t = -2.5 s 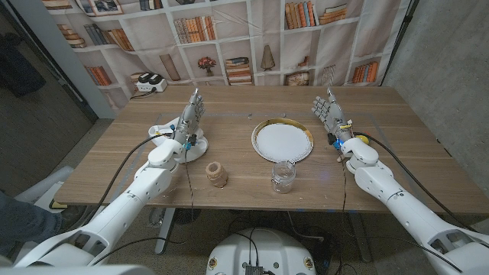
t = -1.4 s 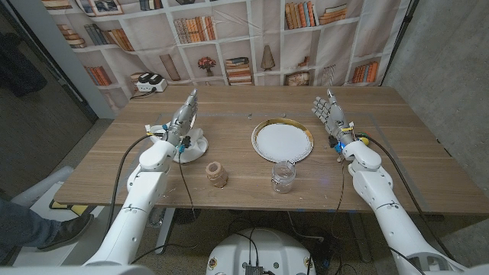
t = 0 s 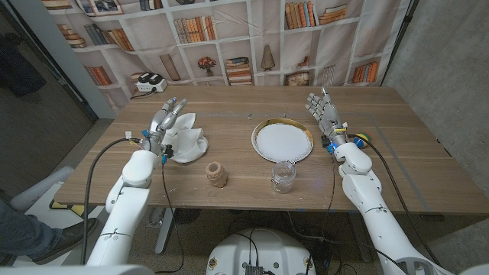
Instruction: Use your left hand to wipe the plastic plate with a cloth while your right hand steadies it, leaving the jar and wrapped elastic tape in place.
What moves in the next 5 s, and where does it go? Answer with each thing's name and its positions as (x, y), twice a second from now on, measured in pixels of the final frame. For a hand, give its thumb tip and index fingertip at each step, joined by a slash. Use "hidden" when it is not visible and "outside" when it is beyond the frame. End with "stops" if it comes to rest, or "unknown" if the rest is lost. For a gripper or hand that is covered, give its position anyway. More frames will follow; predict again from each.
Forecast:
left robot hand: (186, 100)/(175, 99) (187, 105)/(173, 100) (189, 110)/(172, 102) (191, 116)/(172, 104) (192, 122)/(171, 107) (192, 129)/(170, 111) (192, 133)/(170, 115) (191, 136)/(169, 118) (191, 140)/(170, 123) (190, 146)/(173, 129) (190, 150)/(174, 134)
right robot hand: (323, 88)/(310, 95) (320, 88)/(308, 95) (319, 89)/(306, 97) (317, 91)/(304, 98) (316, 92)/(304, 101) (315, 94)/(303, 102) (314, 95)/(301, 103) stops

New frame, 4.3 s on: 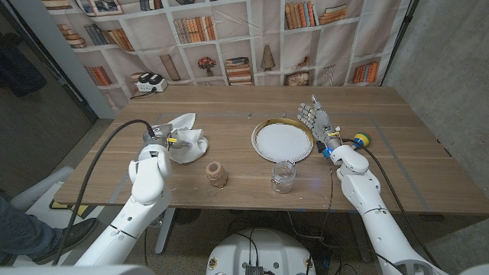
white cloth: (180, 139) (180, 140) (180, 141) (181, 140) (181, 139) (181, 138) (183, 139) (184, 140) (186, 138) (188, 132) (190, 127)
left robot hand: (190, 144)/(172, 127) (190, 149)/(174, 133) (188, 152)/(175, 137) (188, 151)/(178, 137) (189, 149)/(180, 136) (188, 147)/(181, 136) (187, 147)/(182, 136) (186, 146)/(183, 137) (186, 143)/(183, 134) (184, 135)/(183, 126) (184, 130)/(184, 121)
right robot hand: (313, 95)/(301, 105) (313, 96)/(300, 105) (312, 96)/(300, 105) (312, 96)/(300, 105) (313, 95)/(301, 105) (314, 95)/(302, 105) (314, 96)/(303, 105) (315, 96)/(305, 104) (316, 96)/(306, 103) (318, 93)/(307, 101) (322, 91)/(308, 97)

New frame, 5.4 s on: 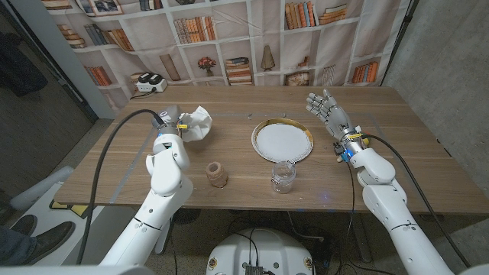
white cloth: (193, 125) (192, 119) (193, 114) (196, 109) (198, 108) stops
left robot hand: (186, 128)/(187, 119) (186, 123)/(186, 115) (187, 118)/(188, 110) (190, 113)/(191, 105) (193, 112)/(193, 103) stops
right robot hand: (325, 90)/(309, 95) (325, 92)/(309, 94) (319, 96)/(307, 97) (312, 102)/(305, 101) (308, 112)/(303, 107) (304, 121)/(302, 112) (299, 130)/(299, 116) (296, 139)/(297, 122) (294, 146)/(294, 129) (293, 151)/(292, 136) (291, 155)/(291, 142)

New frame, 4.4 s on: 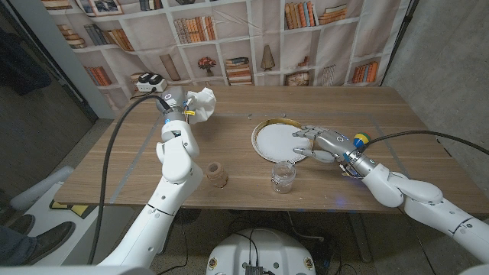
white cloth: (198, 106) (198, 106) (197, 106) (197, 105) (197, 105) (198, 104) (199, 101) (200, 95) (205, 87) (217, 81) (229, 82)
left robot hand: (193, 110)/(194, 102) (192, 110)/(194, 101) (192, 109)/(193, 101) (192, 109)/(193, 101) (192, 108)/(193, 101) (193, 107)/(194, 99) (193, 103)/(195, 96) (193, 98)/(195, 89) (198, 91)/(200, 82) (209, 85)/(211, 76) (220, 84)/(223, 76)
right robot hand: (293, 150)/(293, 134) (291, 154)/(291, 141) (289, 159)/(290, 147) (288, 161)/(289, 151) (288, 162)/(290, 153) stops

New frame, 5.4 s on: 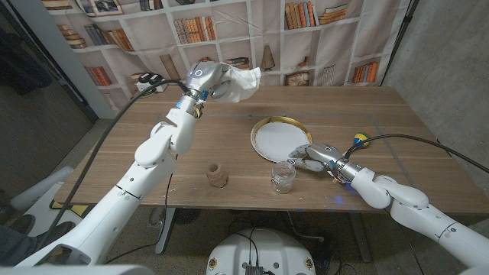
white cloth: (238, 85) (251, 92) (258, 100) (262, 106) (266, 113) (272, 120) (276, 125) (278, 127) (279, 129) (280, 131) (281, 133)
left robot hand: (229, 86)/(231, 78) (243, 94)/(245, 85) (251, 100)/(253, 91) (255, 106)/(259, 97) (259, 113)/(263, 103) (264, 119)/(269, 108) (267, 123)/(273, 112) (269, 125)/(275, 114) (270, 128)/(276, 117) (270, 132)/(277, 122) (270, 135)/(277, 125)

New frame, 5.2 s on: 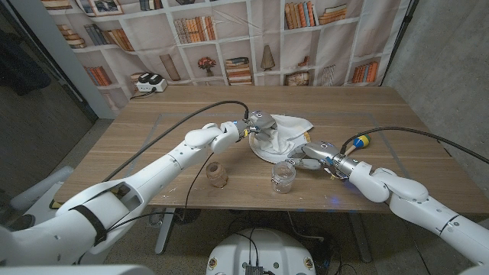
white cloth: (281, 134) (285, 136) (291, 137) (290, 132) (282, 130) (283, 135) (292, 138) (296, 136) (290, 131) (284, 130) (284, 135)
left robot hand: (270, 137)/(277, 126) (275, 136)/(282, 126) (282, 139)/(289, 128) (279, 136)/(286, 126) (270, 133)/(277, 122) (271, 139)/(278, 128) (279, 143)/(287, 133) (283, 140)/(291, 130) (278, 134)/(285, 125) (272, 135)/(279, 125) (272, 141)/(279, 130)

